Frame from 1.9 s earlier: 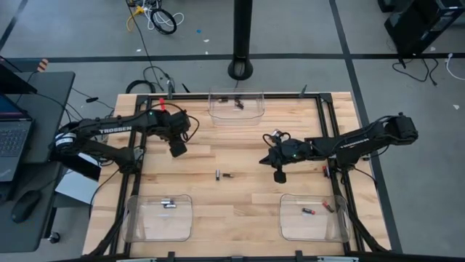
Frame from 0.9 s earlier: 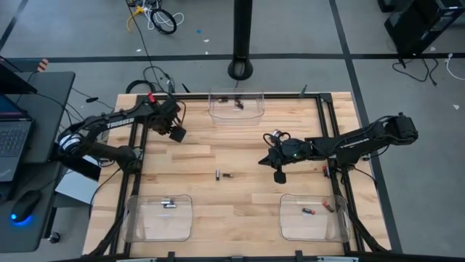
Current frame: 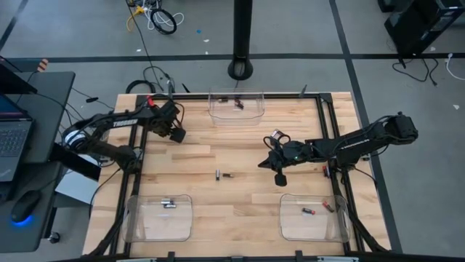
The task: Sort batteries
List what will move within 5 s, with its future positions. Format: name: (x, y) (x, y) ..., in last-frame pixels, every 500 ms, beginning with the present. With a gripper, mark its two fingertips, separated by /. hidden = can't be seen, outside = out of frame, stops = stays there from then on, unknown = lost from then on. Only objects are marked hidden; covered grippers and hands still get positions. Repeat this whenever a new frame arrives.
silver battery: (167, 202) (167, 202) (167, 202) (167, 202) (167, 202) (167, 202) hidden hidden hidden hidden (167, 215)
silver battery: (169, 206) (169, 206) (169, 206) (169, 206) (169, 206) (169, 206) hidden hidden hidden hidden (169, 220)
robot's left gripper: (168, 133)/(176, 137) (169, 133)/(174, 136) (168, 131)/(169, 132) (175, 130)/(176, 131) (181, 161)/(181, 164) (173, 203)/(173, 206) (167, 218)/(168, 220) (168, 214)/(168, 217) (167, 213)/(167, 217) (173, 213)/(173, 219) (184, 185)/(184, 185)
robot's right gripper: (258, 167)/(258, 166) (258, 166)/(258, 166) (258, 167)/(258, 166) (258, 167)/(258, 166) (257, 163)/(257, 163) (257, 161)/(257, 161) (256, 157)/(256, 157) (255, 155)/(255, 154) (255, 155)/(255, 155) (255, 155)/(255, 154) (252, 158)/(252, 158)

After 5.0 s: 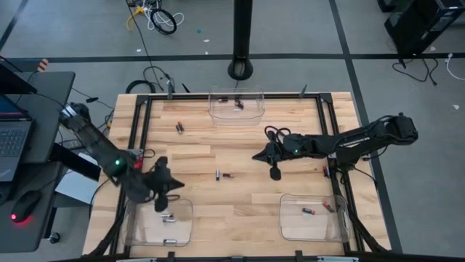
black and copper battery: (227, 175) (227, 175) (227, 175) (227, 175) (227, 175) (227, 175) (228, 177) (228, 160) hidden hidden hidden
robot's left gripper: (184, 185)/(184, 185) (190, 171)/(190, 171) (192, 165)/(192, 165) (192, 164)/(192, 165) (192, 164)/(192, 164) (192, 162)/(192, 163) (192, 160)/(192, 161) (195, 161)/(195, 162) stops
robot's right gripper: (252, 158)/(252, 158) (238, 171)/(238, 169) (227, 180)/(228, 175) (230, 179)/(231, 172) (232, 178)/(233, 172) (229, 181)/(230, 174) (230, 180)/(230, 177) (229, 139)/(230, 137) (228, 102)/(229, 100) (233, 108)/(234, 106) (236, 110)/(237, 109)

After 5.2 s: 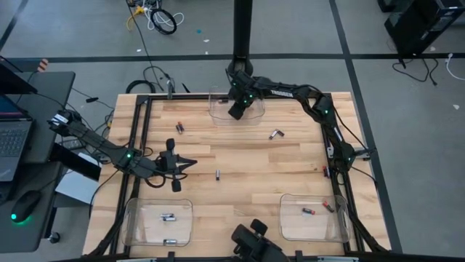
robot's right gripper: (236, 110)/(238, 107) (247, 102)/(250, 98) (270, 129)/(274, 123) (293, 153)/(298, 145) (313, 177)/(314, 166) (325, 181)/(324, 167) (327, 180)/(326, 166) (325, 176)/(325, 171) (316, 172)/(316, 172) (312, 173)/(312, 171) (315, 183)/(313, 176)

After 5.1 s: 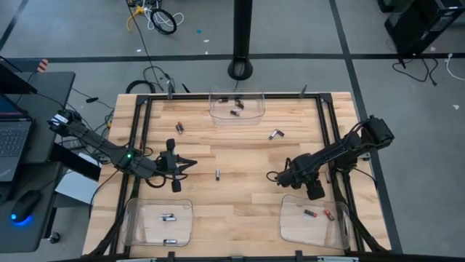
black and red battery: (310, 213) (310, 205) stops
black and red battery: (329, 215) (327, 207) stops
robot's right gripper: (314, 184)/(312, 176) (310, 181)/(308, 174) (310, 177)/(308, 169) (310, 176)/(308, 169) (313, 182)/(311, 175) (314, 182)/(312, 176) (313, 180)/(311, 173) (312, 175)/(312, 175) (311, 176)/(310, 174) (308, 174)/(308, 168) (306, 172)/(307, 167)

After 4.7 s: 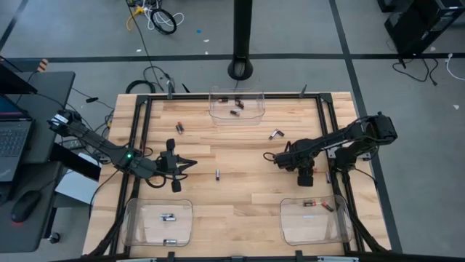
black and red battery: (312, 171) (312, 171) (307, 167) hidden hidden hidden hidden hidden (309, 208) stops
robot's left gripper: (197, 162)/(197, 163) (197, 162)/(197, 163) (197, 162)/(197, 163) (197, 159)/(197, 160) (201, 155)/(201, 155) (201, 155)/(201, 155) (201, 155)/(201, 155) (201, 154)/(201, 154) (204, 150)/(204, 151) (209, 152)/(209, 152) (209, 152)/(209, 152)
robot's right gripper: (306, 173)/(307, 167) (306, 171)/(307, 168) (301, 168)/(301, 166) (289, 168)/(289, 166) (291, 207)/(292, 204) (301, 223)/(301, 220) (306, 220)/(306, 216) (299, 223)/(299, 217) (283, 164)/(285, 157) (279, 134)/(283, 129) (274, 141)/(276, 131)

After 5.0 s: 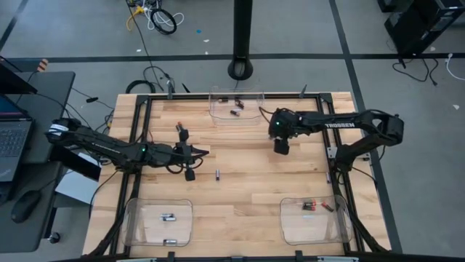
silver battery: (273, 135) hidden hidden hidden hidden (230, 154) (226, 156) stops
robot's left gripper: (209, 152)/(209, 152) (209, 152)/(209, 153) (208, 152)/(209, 153) (208, 152)/(209, 153) (211, 153)/(211, 153) (210, 149)/(210, 151) (221, 150)/(221, 161) (225, 151)/(225, 164) (230, 153)/(230, 163) (231, 154)/(231, 158) (231, 155)/(231, 158)
robot's right gripper: (274, 141)/(276, 131) (272, 142)/(272, 133) (275, 140)/(276, 135) (275, 141)/(276, 139) (261, 144)/(261, 142) (234, 155)/(234, 152) (228, 159)/(228, 156) stops

